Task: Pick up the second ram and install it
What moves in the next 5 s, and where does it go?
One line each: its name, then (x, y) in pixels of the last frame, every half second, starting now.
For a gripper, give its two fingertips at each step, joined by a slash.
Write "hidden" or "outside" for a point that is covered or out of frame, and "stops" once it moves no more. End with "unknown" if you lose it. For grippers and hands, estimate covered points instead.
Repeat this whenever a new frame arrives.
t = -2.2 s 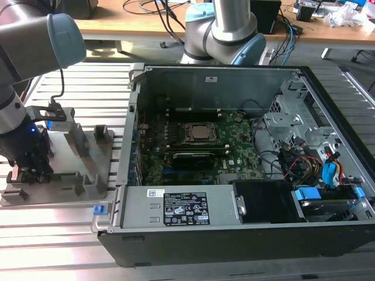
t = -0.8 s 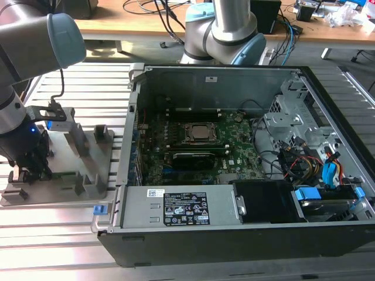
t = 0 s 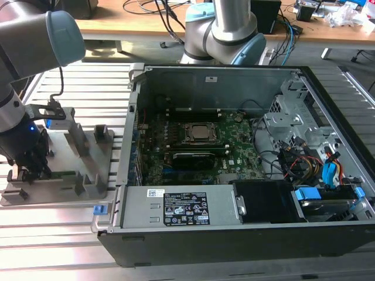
green RAM stick: (41, 176) (39, 174) (37, 171) (36, 169) (33, 165) (30, 161) (28, 157) (24, 153) (20, 147) (15, 140) (10, 134)
gripper: (48, 182)/(48, 183) (47, 179)/(46, 181) (45, 177)/(44, 178) (43, 174)/(42, 175) (40, 171)/(40, 172) (37, 167)/(37, 168) (36, 164)/(35, 166) (33, 161)/(32, 162) (29, 155)/(28, 157) (24, 150)/(24, 151) (19, 143)/(18, 144)

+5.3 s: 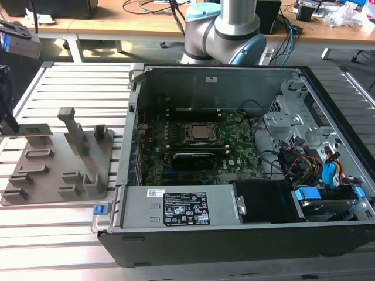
green RAM stick: (8, 131) (0, 115) (0, 103) (7, 102) (19, 102) (39, 102) (59, 102) (74, 102) (90, 102) (105, 102) (124, 98)
gripper: (14, 137)/(13, 138) (3, 122)/(2, 124) outside outside (28, 115)/(27, 116) (52, 114)/(52, 116) (70, 114)/(69, 115) (84, 113)/(83, 115) (98, 113)/(98, 114) (110, 112)/(110, 114) (127, 108)/(127, 110)

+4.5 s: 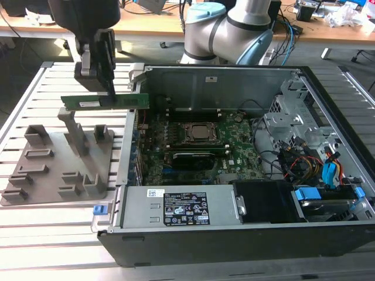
green RAM stick: (105, 102) (124, 98) (136, 93) (144, 88) (162, 90) (181, 91) (199, 93) (211, 96) (221, 100) (231, 103) (241, 107)
gripper: (110, 112)/(110, 114) (127, 108)/(127, 110) (141, 102)/(141, 103) (146, 97)/(146, 98) (167, 95)/(167, 97) (183, 95)/(184, 97) (197, 98)/(197, 99) (210, 102)/(210, 104) (218, 105)/(218, 106) (230, 109)/(231, 110) (241, 112)/(242, 113)

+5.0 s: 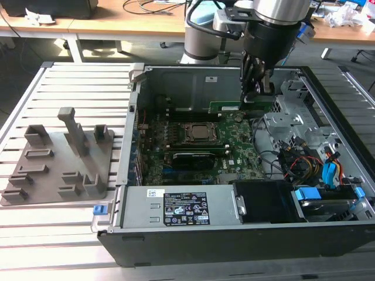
green RAM stick: (241, 107) (248, 109) (252, 111) (250, 111) (236, 112) (227, 113) (223, 113) (223, 113) (222, 117) (221, 122) (220, 126)
gripper: (241, 112)/(242, 113) (249, 114)/(250, 115) (252, 115)/(252, 116) (251, 115)/(252, 116) (235, 116)/(235, 117) (223, 117)/(223, 119) (223, 117)/(223, 119) (223, 118)/(223, 119) (222, 124)/(222, 125) (221, 127)/(221, 128) (220, 130)/(221, 132)

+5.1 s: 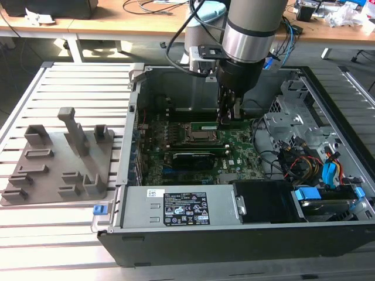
green RAM stick: (220, 126) (219, 129) (214, 131) (204, 132) (202, 135) (200, 139) (198, 141) stops
gripper: (220, 131)/(220, 132) (219, 134)/(220, 136) (217, 135)/(217, 136) (203, 137)/(203, 138) (200, 141)/(200, 142) (199, 144)/(199, 145) (199, 145)/(199, 146) stops

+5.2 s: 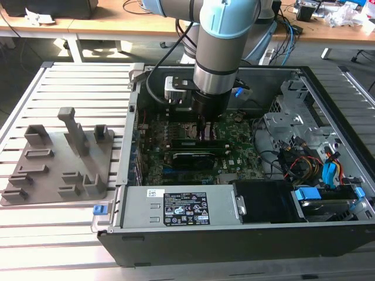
gripper: (199, 147)/(199, 149) (199, 148)/(199, 150) (199, 148)/(199, 149) (199, 147)/(199, 149) (199, 148)/(199, 149) (199, 148)/(199, 149) (199, 149)/(199, 150) (199, 149)/(199, 151) (200, 142)/(200, 146) (200, 136)/(200, 136) (200, 136)/(200, 136)

